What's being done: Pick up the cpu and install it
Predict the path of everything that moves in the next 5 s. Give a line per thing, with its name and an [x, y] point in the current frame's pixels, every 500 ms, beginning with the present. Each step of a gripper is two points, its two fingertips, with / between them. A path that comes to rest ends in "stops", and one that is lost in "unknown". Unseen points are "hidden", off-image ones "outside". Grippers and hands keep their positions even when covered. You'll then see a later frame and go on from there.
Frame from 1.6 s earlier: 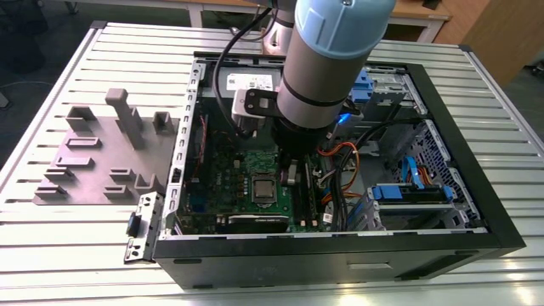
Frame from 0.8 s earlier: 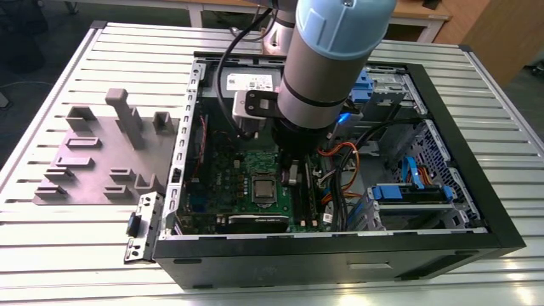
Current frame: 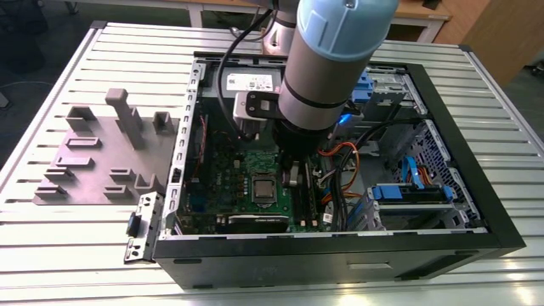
gripper: [285, 178]/[285, 179] [285, 180]/[285, 180] [285, 182]/[285, 182] [285, 184]/[285, 185] [285, 185]/[285, 186] [285, 186]/[285, 186] [285, 188]/[285, 188] stops

